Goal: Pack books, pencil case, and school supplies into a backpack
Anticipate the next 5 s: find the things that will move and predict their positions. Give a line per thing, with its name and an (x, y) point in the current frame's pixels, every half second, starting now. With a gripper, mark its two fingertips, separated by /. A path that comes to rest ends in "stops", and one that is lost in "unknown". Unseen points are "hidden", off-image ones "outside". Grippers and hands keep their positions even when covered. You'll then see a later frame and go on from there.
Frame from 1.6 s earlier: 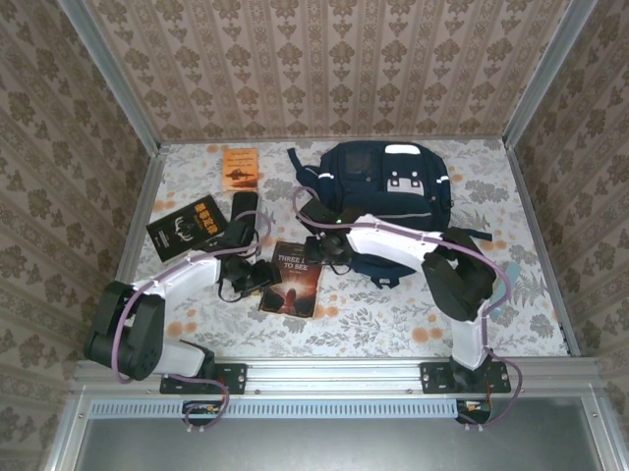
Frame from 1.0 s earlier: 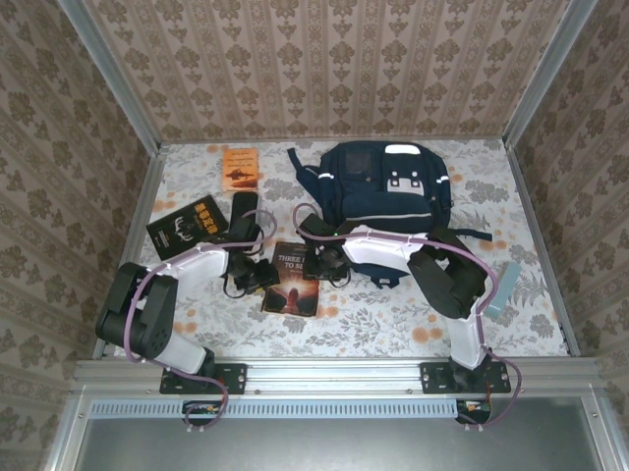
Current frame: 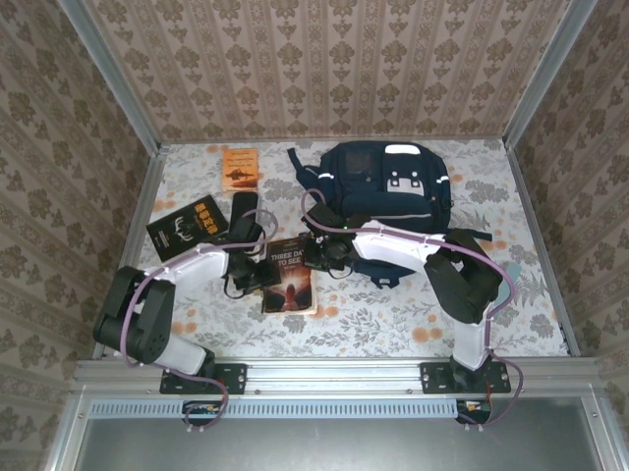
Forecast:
Three Days to See book: (289, 275) (288, 261) (289, 247) (290, 231) (277, 184) (288, 162) (289, 161) (364, 167) (429, 190) (458, 215) (464, 222)
left gripper: (280, 280)/(268, 287) (283, 259)/(269, 273) (285, 241)/(270, 258) (277, 228)/(272, 233) (264, 184)/(260, 189) (275, 164)/(272, 170) (279, 162)/(276, 169) (295, 177)/(292, 188) (350, 203)/(347, 216) (396, 232)/(387, 245) (402, 242)/(390, 251)
right gripper: (304, 261)/(313, 267) (308, 248)/(319, 254) (313, 236)/(325, 243) (315, 225)/(331, 238) (310, 204)/(329, 228) (304, 189)/(312, 215) (307, 182)/(312, 197) (371, 186)/(375, 196) (427, 207)/(431, 214) (456, 230)/(460, 236) (464, 237)/(467, 243)

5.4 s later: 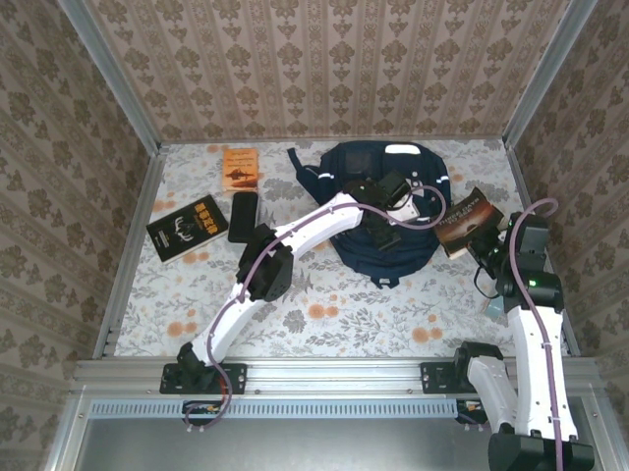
Three Days to See book: (467, 222) (468, 219) (468, 216) (465, 215) (448, 221) (416, 211) (393, 203) hidden hidden hidden hidden
navy blue backpack: (381, 208) (380, 205) (378, 201) (376, 198) (373, 195) (372, 200) (368, 205) (361, 208) (356, 207) (348, 206) (344, 207)
left gripper: (398, 240)/(386, 247) (395, 225)/(386, 232) (392, 210)/(385, 216) (390, 197)/(384, 202) (391, 189)/(385, 194) (392, 185)/(386, 190) (390, 184)/(384, 189) (385, 188)/(379, 193) (377, 186)/(371, 191) (364, 188)/(359, 193) (310, 192)/(306, 202)
right gripper: (468, 238)/(471, 244) (468, 237)/(471, 243) (469, 236)/(472, 242) (466, 235)/(470, 242) (455, 236)/(458, 243) (422, 221)/(425, 228) (401, 212)/(404, 220) (382, 210)/(386, 218) (382, 208)/(389, 225) (394, 211)/(401, 231) (397, 211)/(398, 226)

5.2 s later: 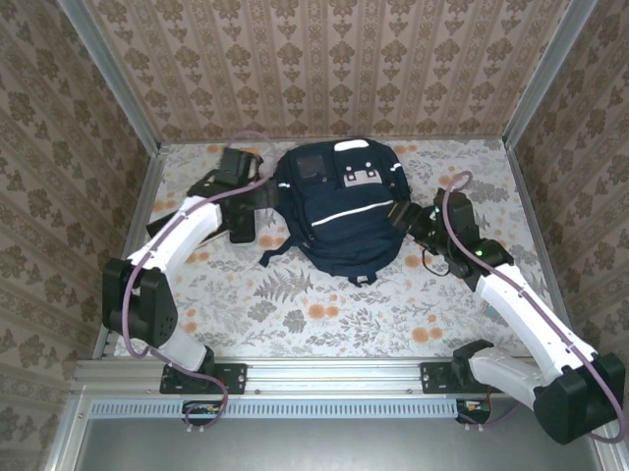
black book with yellow title: (188, 228) (188, 228) (196, 242) (204, 255) (228, 276) (229, 276) (230, 276) (238, 281) (247, 286) (254, 283) (260, 279)
black pencil case: (243, 218) (243, 218) (245, 218) (247, 218) (253, 216) stops
left gripper: (278, 191)/(276, 204) (205, 209)/(200, 218) (222, 226)/(216, 234) (239, 243)/(233, 250) (274, 260)/(268, 267) (240, 245)/(236, 255) (234, 263)/(222, 276) (232, 269)/(219, 283) (229, 275)/(216, 291) (235, 274)/(221, 291) (243, 273)/(229, 290)
right gripper: (392, 207)/(391, 223) (363, 215)/(361, 231) (359, 214)/(358, 230) (356, 213)/(355, 229) (355, 213)/(354, 229) (347, 208)/(346, 225) (328, 216)/(327, 233) (301, 245)/(304, 257) (275, 275)/(282, 282) (271, 280)/(279, 286) (273, 280)/(280, 285)

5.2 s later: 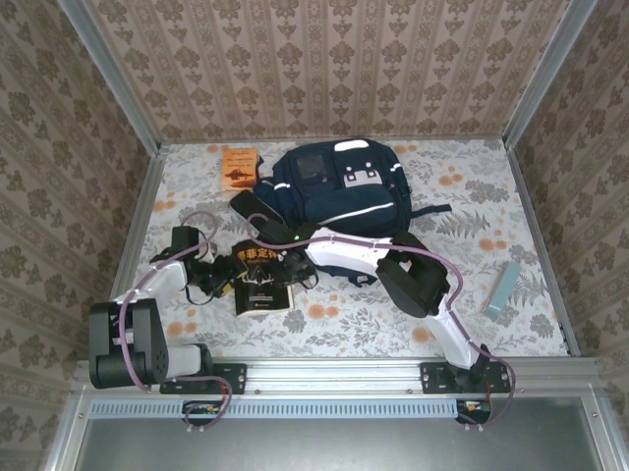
black book with yellow title: (262, 278) (267, 270) (268, 267) (267, 265) (257, 257) (262, 189) (272, 165) (278, 165) (284, 166) (321, 176) (400, 190)
left gripper: (246, 272)/(232, 289) (253, 264)/(241, 281) (256, 264)/(248, 277) (254, 267)/(250, 273) (247, 260)/(243, 265) (249, 195)/(246, 201) (265, 180)/(261, 185) (268, 180)/(264, 190) (270, 181)/(267, 194) (282, 191)/(280, 208) (342, 213)/(336, 229)
right gripper: (274, 280)/(281, 285) (278, 275)/(285, 281) (283, 275)/(290, 280) (285, 273)/(292, 279) (283, 248)/(288, 262) (301, 211)/(324, 228) (297, 188)/(308, 217) (301, 185)/(311, 207) (306, 182)/(314, 197) (339, 189)/(345, 198) (406, 210)/(410, 217)

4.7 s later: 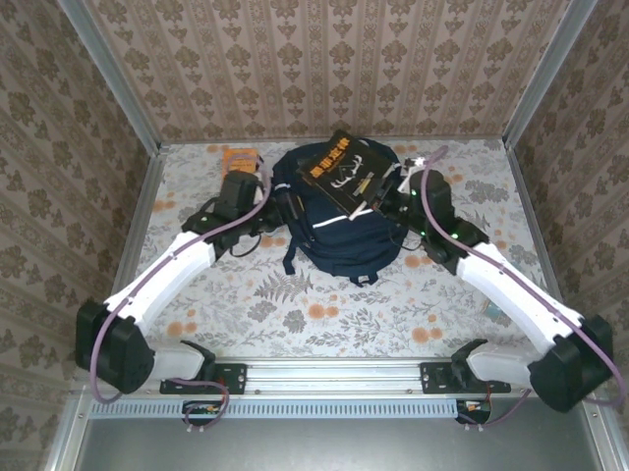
black book with yellow title: (349, 174) (433, 200) (442, 213) (450, 223) (458, 223) (442, 222) (414, 219) (401, 214) hidden hidden hidden
left gripper: (299, 199)/(297, 217) (371, 222)/(362, 237) (373, 227)/(361, 240) (374, 229)/(360, 239) (373, 220)/(361, 230) (375, 204)/(366, 212) (377, 187)/(371, 193) stops
right gripper: (367, 193)/(371, 200) (432, 222)/(436, 228) (440, 229)/(443, 235) (447, 236)/(451, 242) (453, 238)/(457, 244) (445, 237)/(449, 243) (427, 234)/(431, 240) (411, 225)/(415, 232) (394, 219)/(398, 227) (376, 213)/(381, 223) (378, 209)/(387, 231)

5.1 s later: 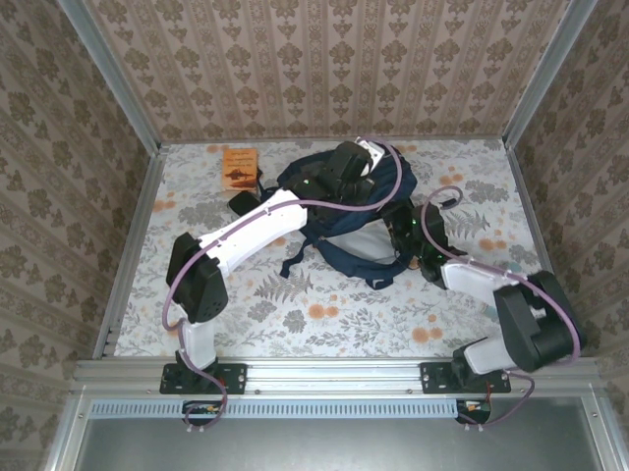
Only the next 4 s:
small orange book: (240, 170) (240, 170) (240, 170) (238, 171) (232, 175) (221, 193) (204, 232) stops
black pencil case: (255, 213) (255, 215) (255, 215) (255, 215) (255, 218) (257, 224) (261, 236) stops
left gripper: (372, 186)/(367, 192) (371, 184)/(359, 199) (283, 167)/(280, 181) (239, 178)/(232, 186) (227, 185)/(220, 193) (222, 208)/(215, 216) (227, 254)/(218, 263) (216, 245)/(208, 253) (209, 235)/(199, 248)
right gripper: (380, 209)/(390, 233) (422, 223)/(427, 240) (405, 218)/(405, 234) (392, 218)/(391, 233) (393, 217)/(392, 233) (392, 217)/(391, 233) (390, 217)/(389, 233) (384, 216)/(383, 233) (380, 215)/(379, 233)

